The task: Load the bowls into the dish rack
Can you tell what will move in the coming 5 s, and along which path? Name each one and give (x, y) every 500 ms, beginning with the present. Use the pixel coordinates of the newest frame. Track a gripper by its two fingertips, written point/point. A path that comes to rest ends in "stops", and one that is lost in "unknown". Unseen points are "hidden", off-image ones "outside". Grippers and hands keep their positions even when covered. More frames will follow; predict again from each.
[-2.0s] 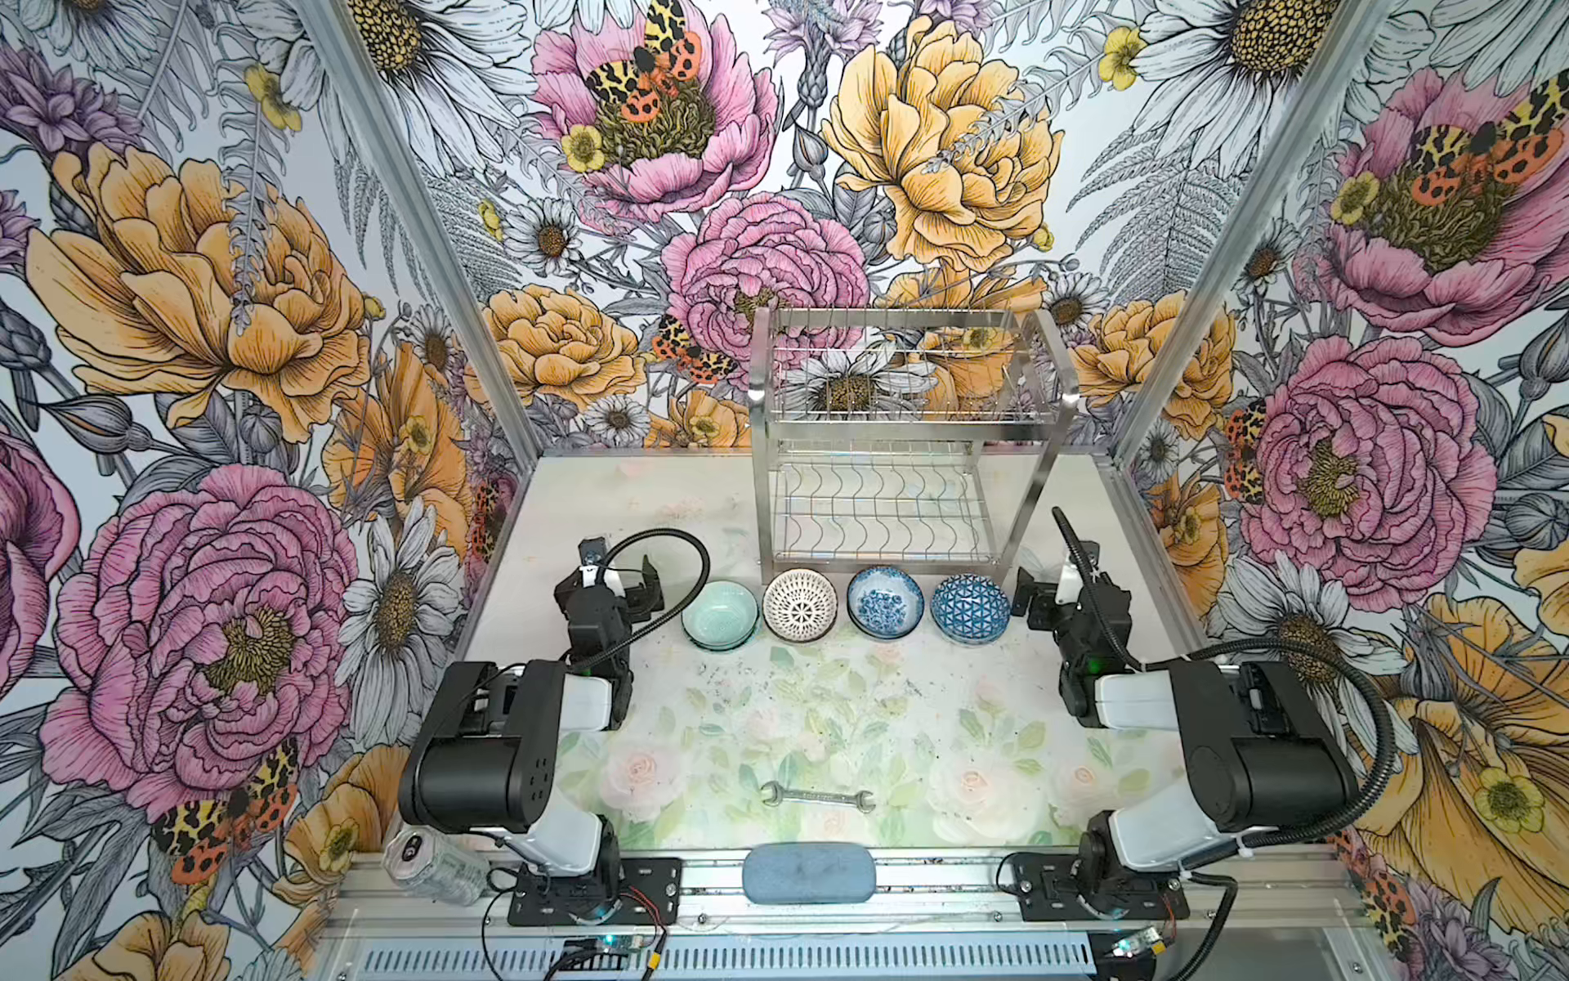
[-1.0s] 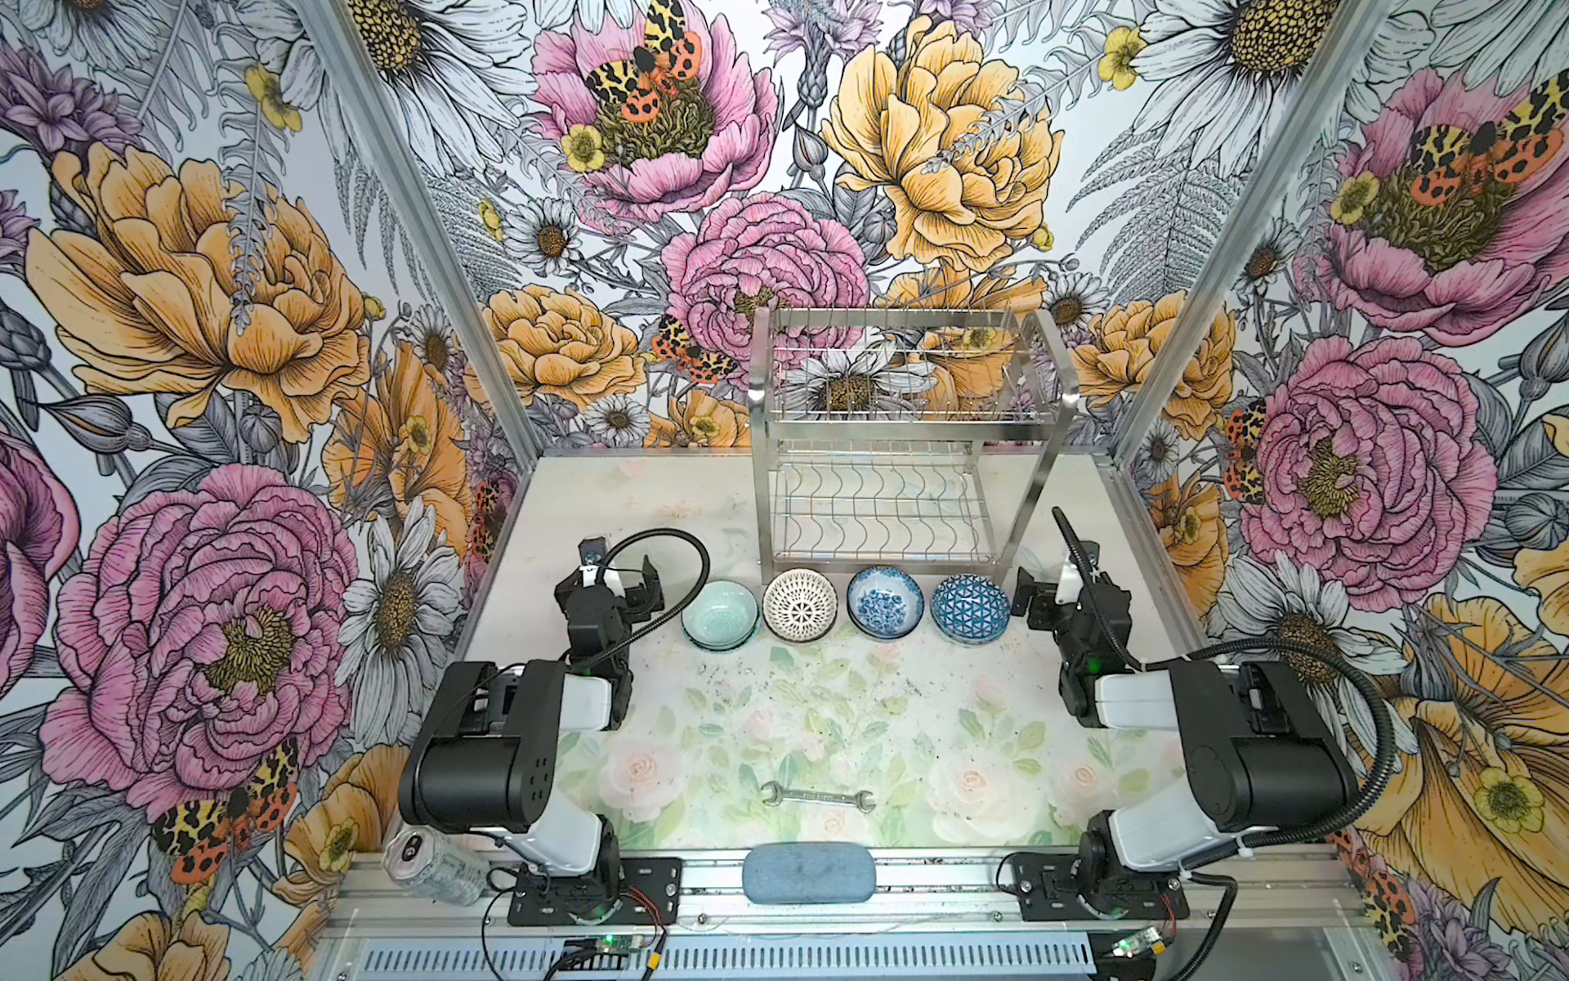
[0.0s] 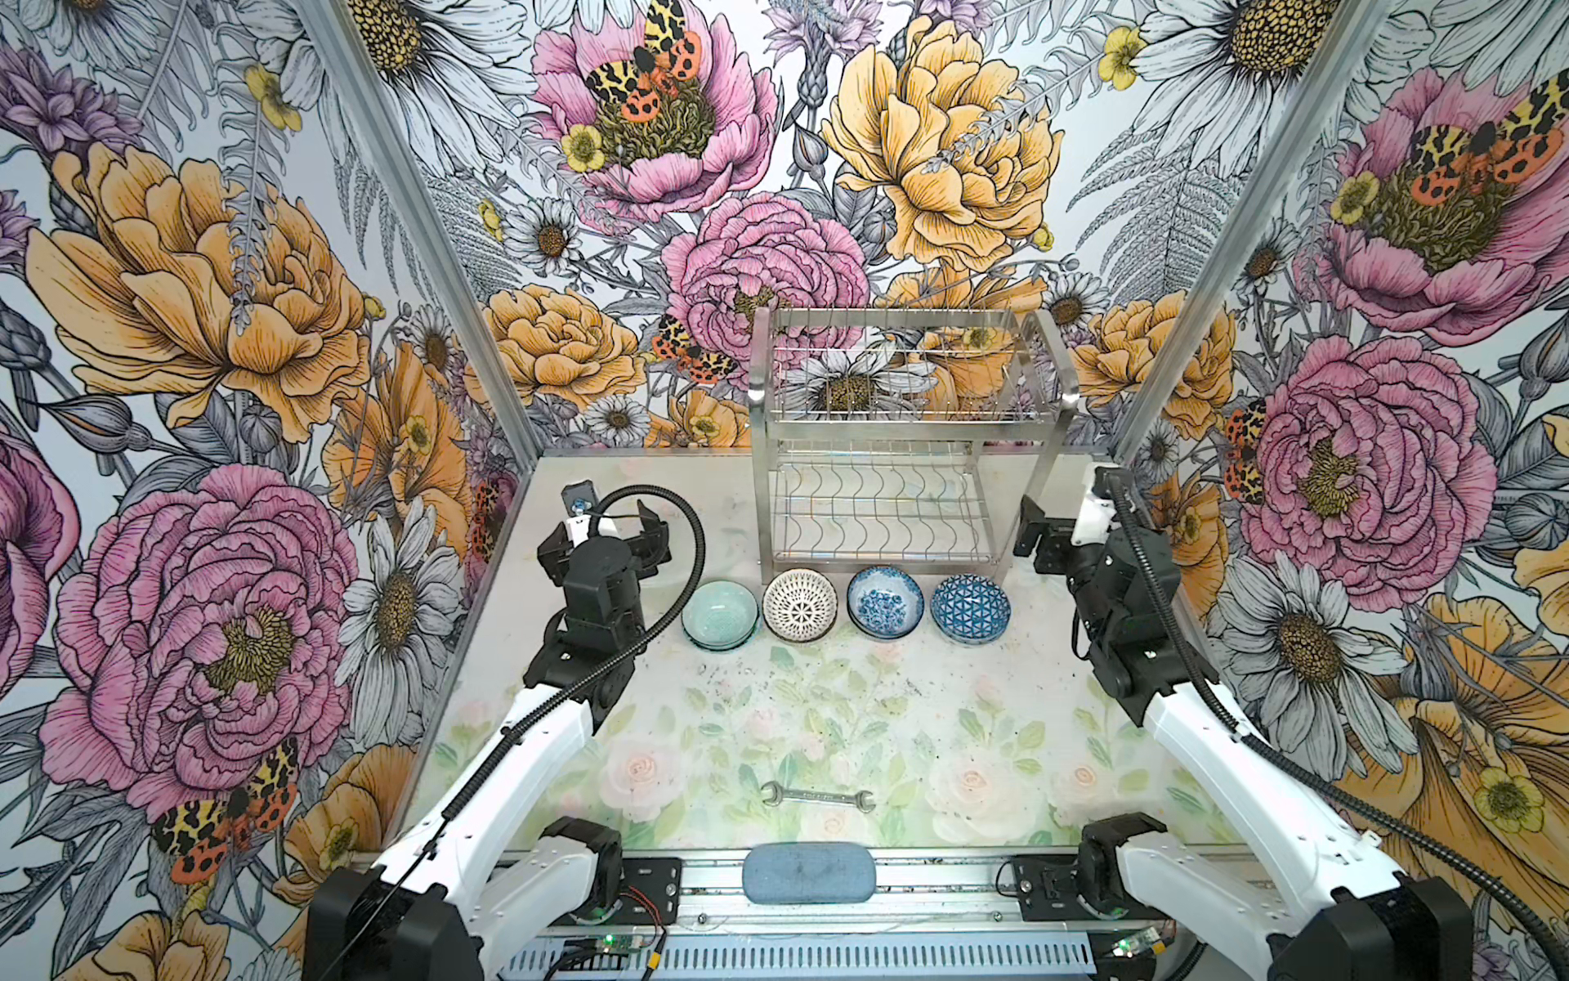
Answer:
left gripper: (549, 540)/(647, 513) (590, 552)/(682, 535) (633, 588)/(701, 575) (652, 603)/(704, 593) (665, 611)/(705, 605) stops
right gripper: (1025, 505)/(1115, 513) (963, 532)/(1052, 531) (945, 541)/(1030, 539) (945, 543)/(1028, 540) stops

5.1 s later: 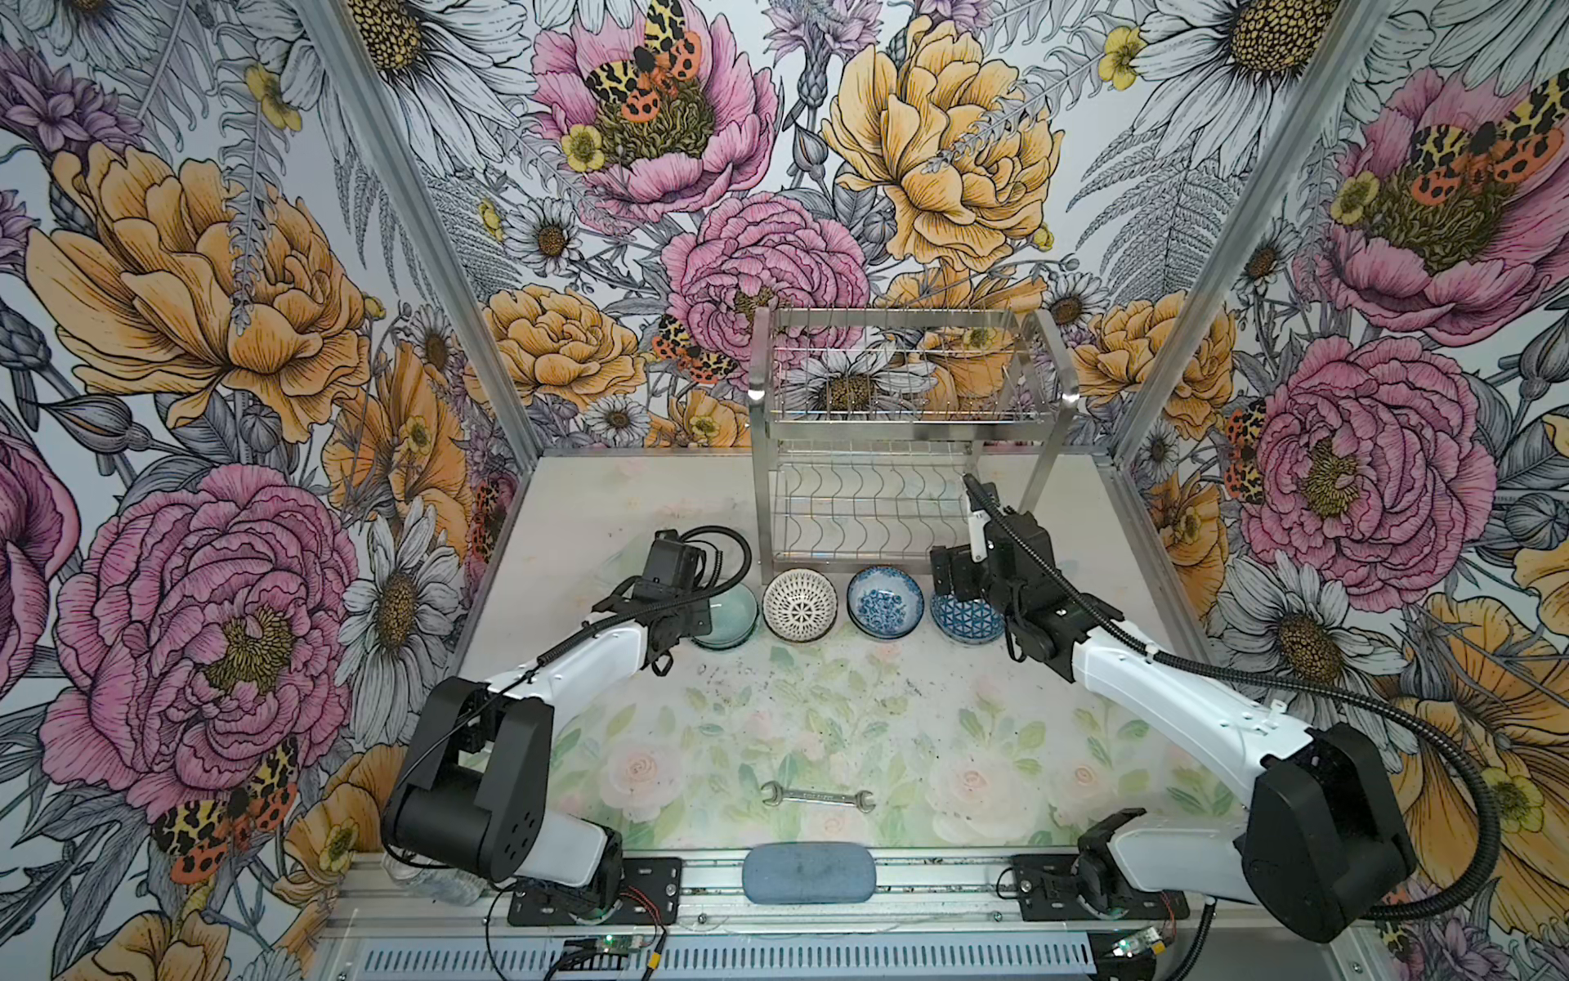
mint green bowl: (721, 613) (719, 612) (716, 611) (716, 611) (716, 611) (718, 609) (721, 606) (732, 598) (759, 578) (789, 566) (826, 564)
left gripper: (677, 616)/(709, 613) (677, 614)/(705, 611) (675, 611)/(704, 607) (673, 611)/(704, 606) (673, 613)/(705, 609) (680, 613)/(705, 610) (689, 607)/(704, 605) (697, 598)/(711, 596) (716, 580)/(731, 578) (744, 568)/(759, 566) (784, 567)/(799, 564)
right gripper: (934, 547)/(1017, 542) (933, 546)/(1017, 541) (932, 545)/(1015, 540) (930, 544)/(1014, 540) (929, 544)/(1012, 540) (929, 544)/(1012, 540) (928, 544)/(1012, 540) (917, 542)/(998, 537) (892, 538)/(969, 531) (869, 540)/(936, 532) (846, 552)/(897, 544)

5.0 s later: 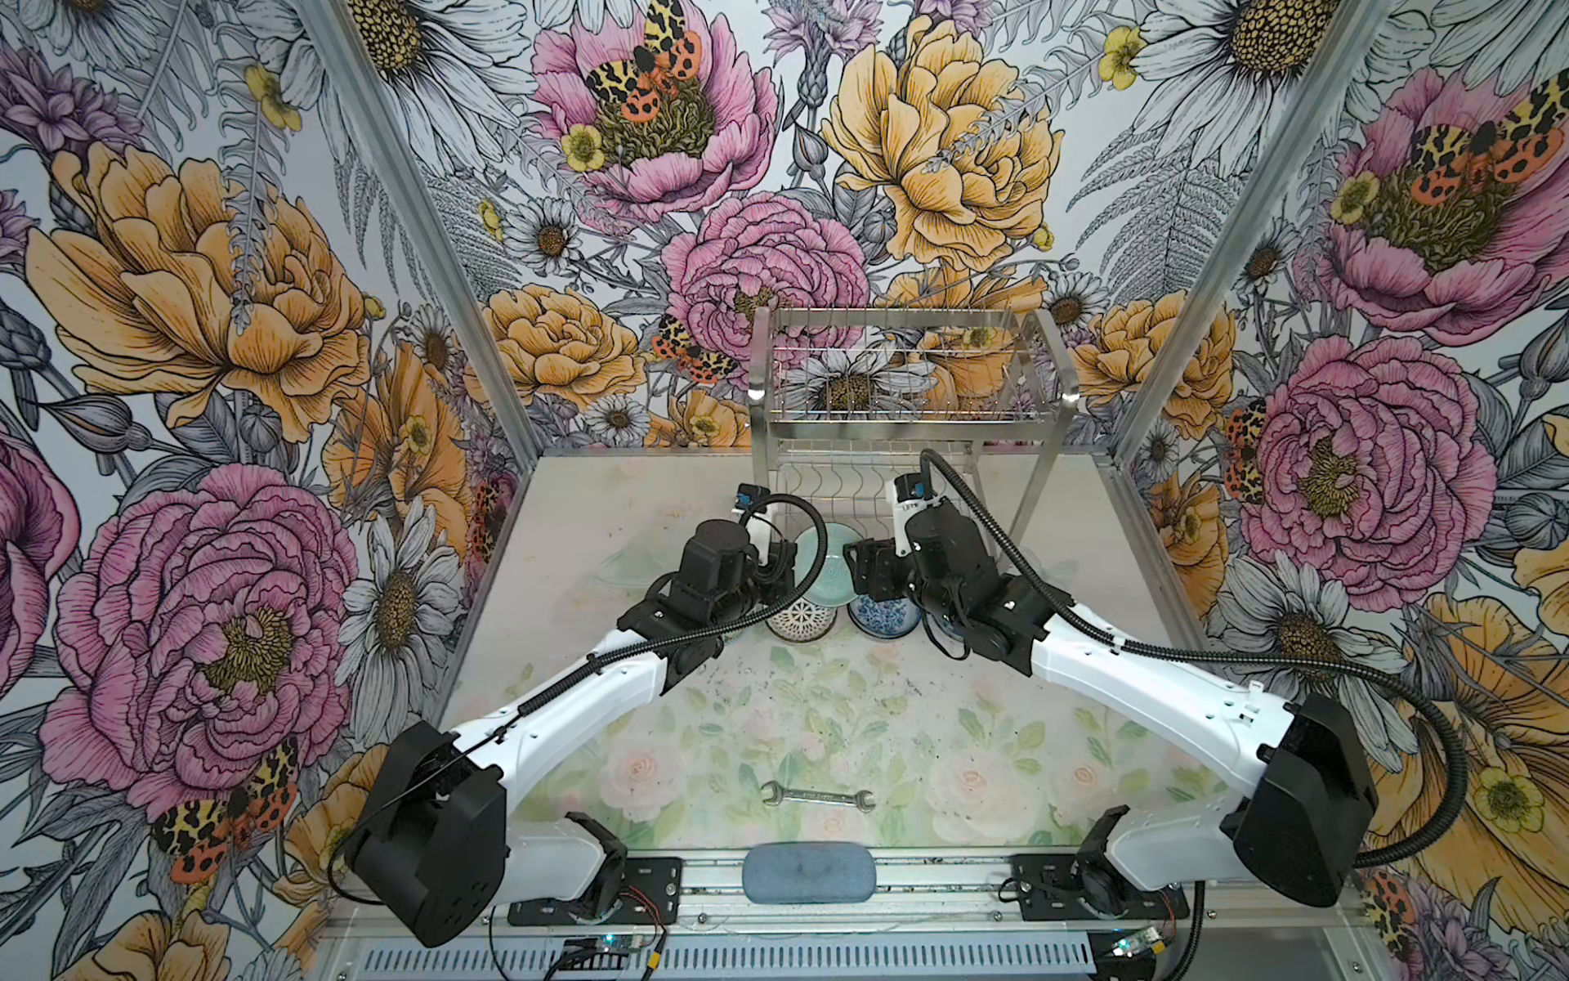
mint green bowl: (826, 564) (842, 559) (872, 555) (912, 549) hidden hidden hidden hidden hidden hidden hidden
left gripper: (784, 567)/(799, 564) (797, 558)/(812, 555) (780, 535)/(807, 532) (745, 503)/(787, 498) (713, 493)/(758, 495) stops
right gripper: (846, 552)/(897, 544) (866, 556)/(891, 549) (894, 556)/(909, 551) (929, 552)/(944, 544) (968, 530)/(981, 522) (946, 481)/(959, 473) (953, 471)/(966, 464) (961, 462)/(973, 454) (959, 459)/(971, 451) (959, 462)/(974, 453) (962, 459)/(986, 453)

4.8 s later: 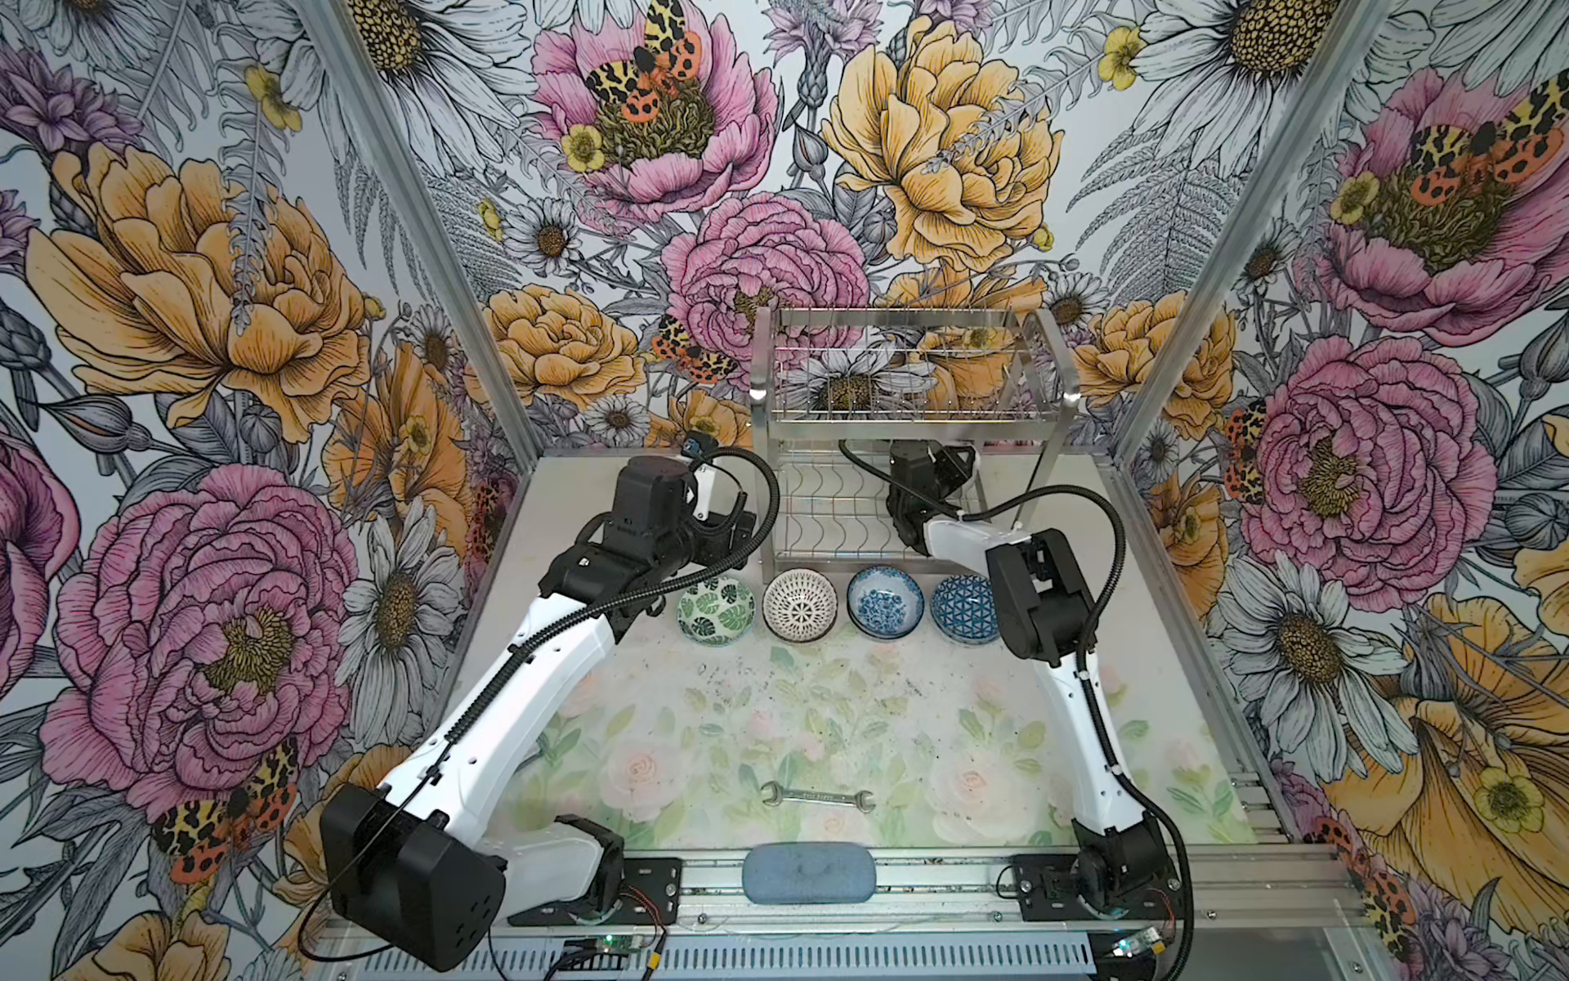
left gripper: (701, 493)/(745, 495) (701, 493)/(745, 495) (696, 491)/(740, 494) (701, 492)/(745, 495) (734, 507)/(778, 510) (760, 552)/(808, 556) (762, 584)/(802, 589) (756, 600)/(790, 605) stops
right gripper: (959, 464)/(976, 454) (967, 453)/(997, 452) (959, 481)/(995, 490) (911, 545)/(966, 528) (902, 556)/(971, 535) (909, 540)/(988, 530) (944, 528)/(1029, 525) (937, 543)/(1023, 539) stops

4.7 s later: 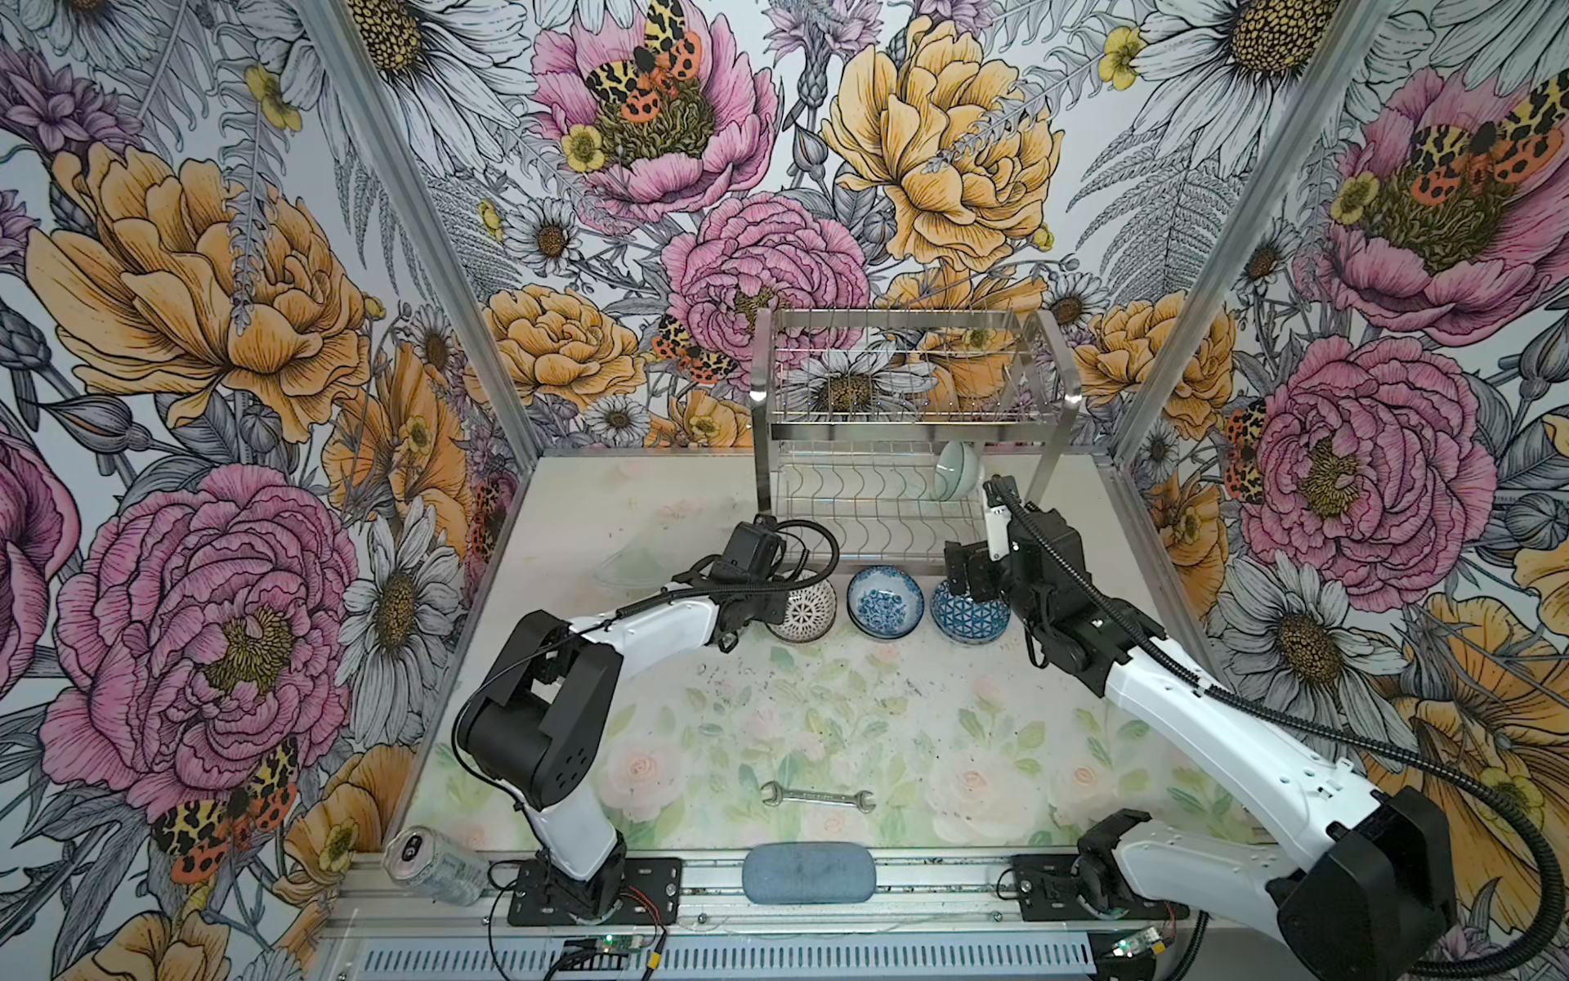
white bowl with brown pattern: (799, 603) (800, 603) (801, 603) (802, 603) (802, 603) (804, 602) (809, 587) (847, 577) (873, 569) (886, 563) (915, 547)
left gripper: (755, 603)/(784, 608) (755, 602)/(784, 607) (755, 602)/(784, 606) (756, 601)/(785, 606) (763, 603)/(789, 608) (772, 602)/(787, 604) (776, 584)/(790, 586) (817, 573)/(831, 572) (843, 562)/(857, 560) (848, 553)/(866, 547) (798, 523)/(828, 517)
right gripper: (946, 547)/(1030, 542) (946, 547)/(1030, 542) (946, 547)/(1030, 542) (946, 547)/(1030, 542) (946, 547)/(1030, 542) (946, 547)/(1029, 542) (938, 548)/(1017, 543) (908, 554)/(966, 547) (898, 557)/(936, 549) (911, 558)/(933, 551) (937, 544)/(952, 538)

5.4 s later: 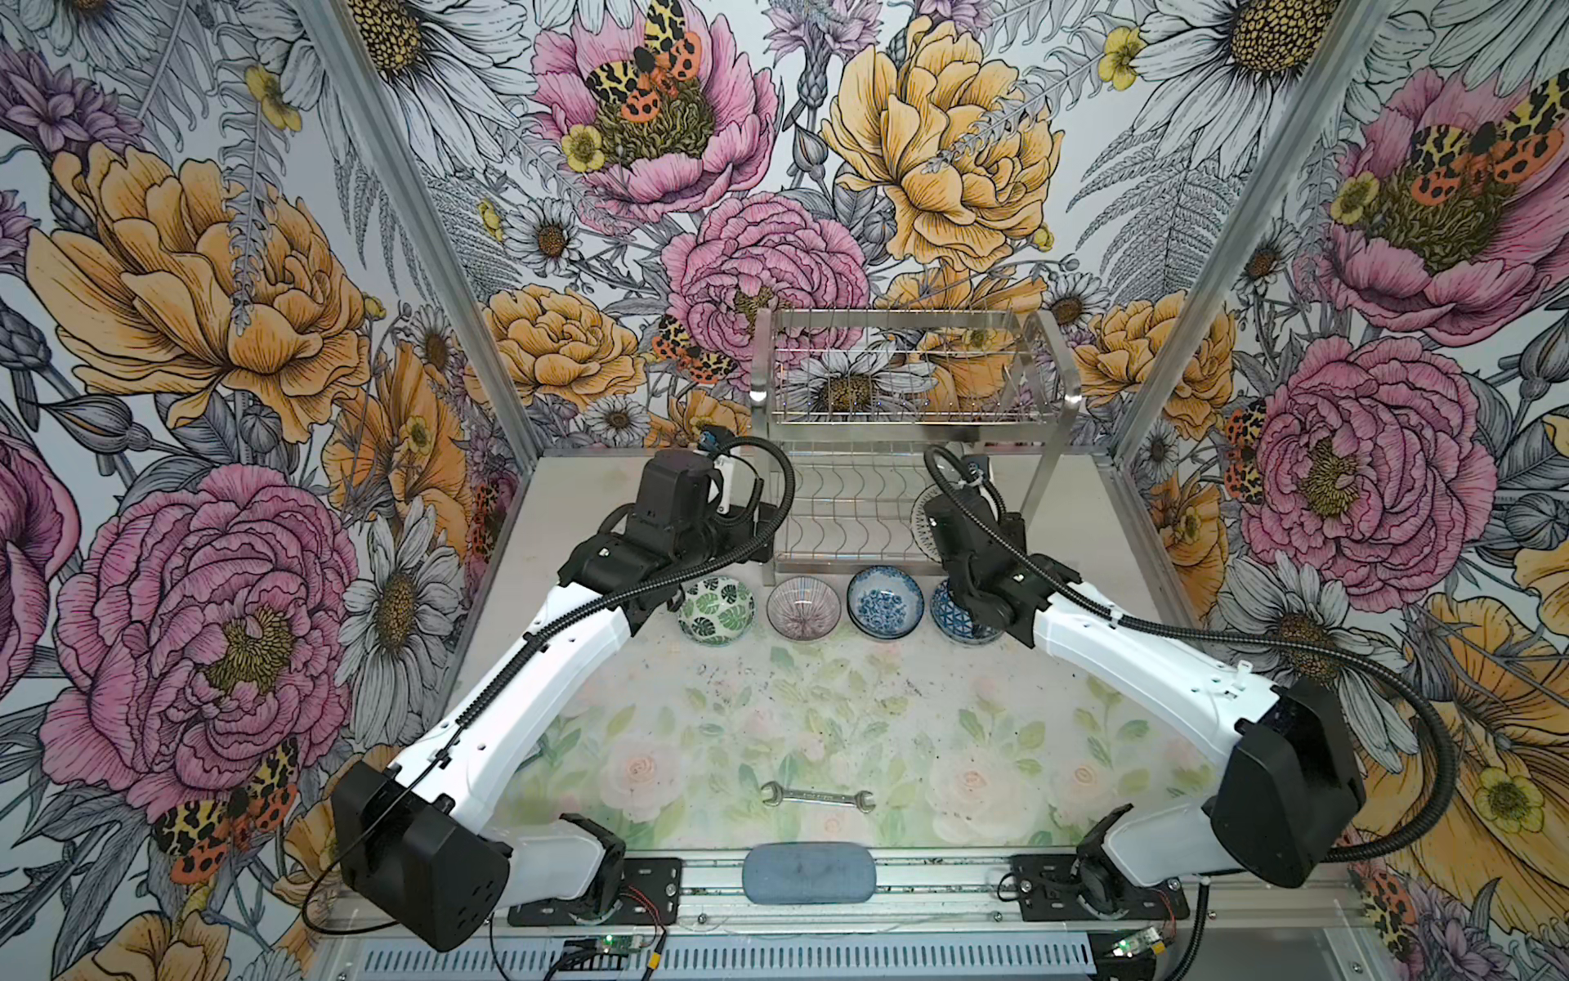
left gripper: (718, 486)/(762, 486) (699, 481)/(743, 483) (694, 478)/(738, 481) (696, 480)/(740, 483) (696, 481)/(740, 483) (692, 481)/(736, 483) (688, 482)/(732, 484) (684, 483)/(728, 486) (684, 483)/(728, 486) (714, 499)/(760, 502) (753, 549)/(804, 557)
right gripper: (966, 520)/(981, 513) (985, 520)/(1000, 513) (976, 505)/(990, 498) (980, 505)/(994, 498) (979, 505)/(994, 498) (971, 507)/(987, 499) (957, 504)/(980, 498) (947, 494)/(985, 491) (942, 502)/(979, 497) (900, 542)/(967, 523) (927, 542)/(1008, 535)

